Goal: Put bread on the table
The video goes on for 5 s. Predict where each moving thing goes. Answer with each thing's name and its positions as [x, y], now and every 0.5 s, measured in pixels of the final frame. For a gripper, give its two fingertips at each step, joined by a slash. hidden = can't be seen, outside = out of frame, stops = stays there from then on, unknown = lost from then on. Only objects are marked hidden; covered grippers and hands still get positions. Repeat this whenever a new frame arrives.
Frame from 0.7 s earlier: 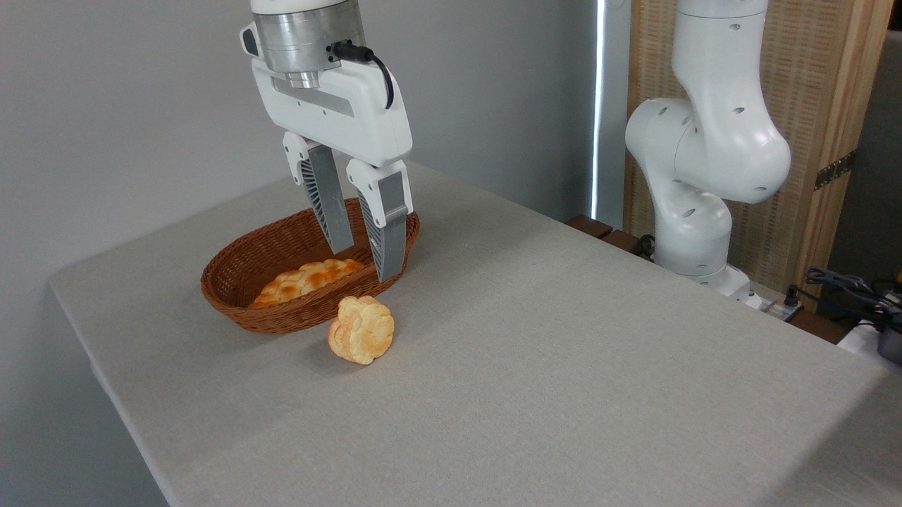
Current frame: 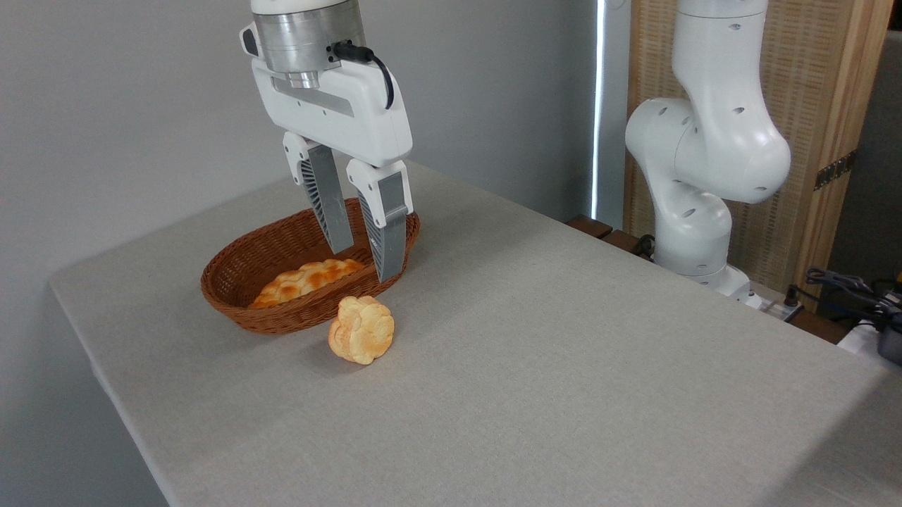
long braided bread: [309, 287] [309, 287] [309, 287] [309, 287] [308, 288] [307, 289] [301, 279] [293, 268] [285, 256] [313, 293] [340, 348]
robot gripper: [342, 251]/[389, 279] [294, 225]/[333, 252] [276, 218]/[308, 245] [288, 243]/[317, 271] [297, 264]/[323, 295] [300, 270]/[323, 299] [295, 260]/[316, 284] [288, 247]/[307, 267] [282, 234]/[299, 249] [306, 266]/[326, 283] [330, 318]/[355, 341]

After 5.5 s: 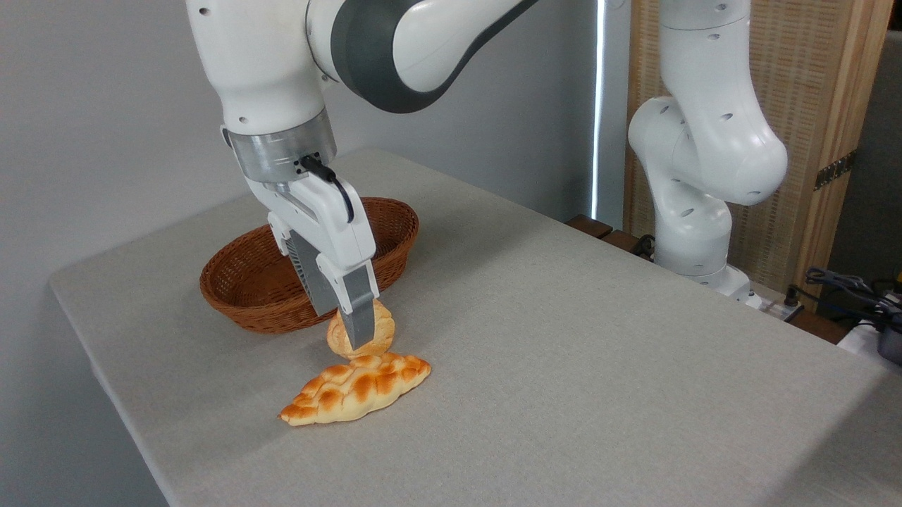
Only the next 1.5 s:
robot gripper: [327, 313]/[362, 345] [310, 259]/[355, 290] [319, 248]/[371, 278] [331, 254]/[383, 286]

